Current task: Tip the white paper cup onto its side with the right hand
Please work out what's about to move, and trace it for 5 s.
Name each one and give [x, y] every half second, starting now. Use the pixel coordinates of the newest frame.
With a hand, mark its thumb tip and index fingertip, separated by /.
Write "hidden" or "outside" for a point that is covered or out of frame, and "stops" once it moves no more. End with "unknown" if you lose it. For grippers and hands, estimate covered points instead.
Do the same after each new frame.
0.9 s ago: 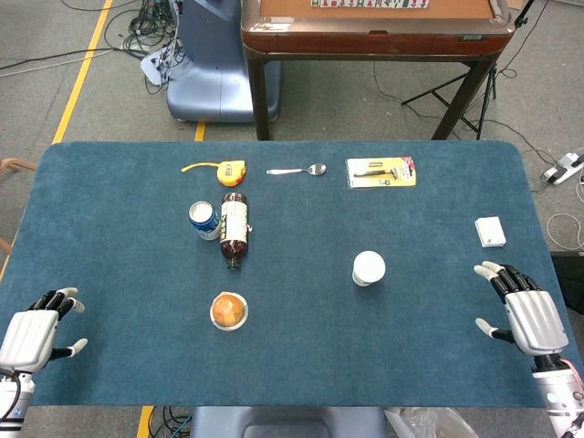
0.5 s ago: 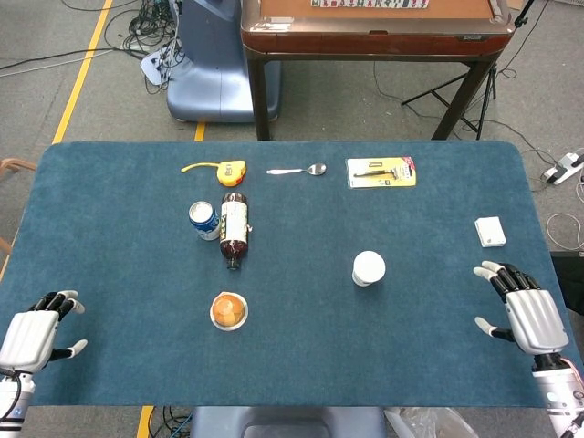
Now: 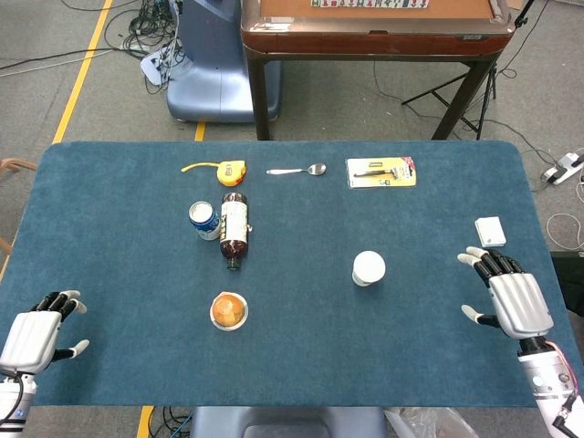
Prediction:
white paper cup: [369, 268] [369, 268] [369, 268] [369, 268] [369, 268] [369, 269] [369, 271] [368, 271] [375, 276] [384, 273] [388, 273]
left robot hand: [88, 341]/[85, 311] [79, 342]/[76, 312] [77, 343]/[73, 313] stops
right robot hand: [463, 307]/[458, 257] [434, 282]/[422, 232] [404, 284]/[389, 237] [382, 286]/[366, 241] [374, 287]/[357, 243] [367, 286]/[353, 246] [367, 285]/[358, 253] [365, 285]/[361, 255] [374, 288]/[372, 261] [394, 287]/[390, 251] [401, 283]/[390, 242]

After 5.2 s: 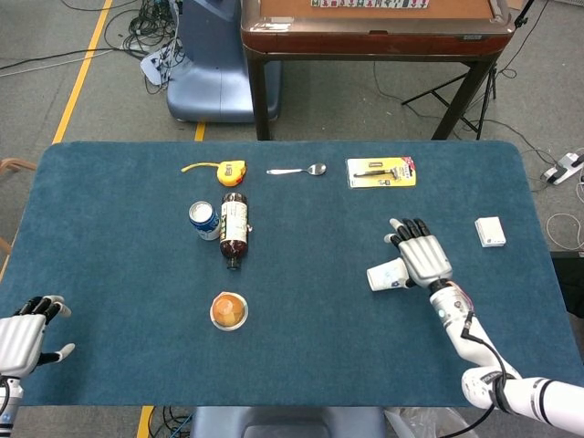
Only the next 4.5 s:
white paper cup: [389, 275] [390, 278] [390, 279] [391, 280] [376, 281] [378, 282] [380, 284] [385, 286] stops
right robot hand: [400, 281]/[385, 240] [387, 292]/[372, 255] [380, 296]/[368, 265] [379, 296]/[371, 269] [363, 293]/[361, 265] [368, 291]/[367, 264] [373, 294]/[371, 266] [384, 297]/[380, 263] [415, 301]/[412, 251] [467, 304]/[470, 250]

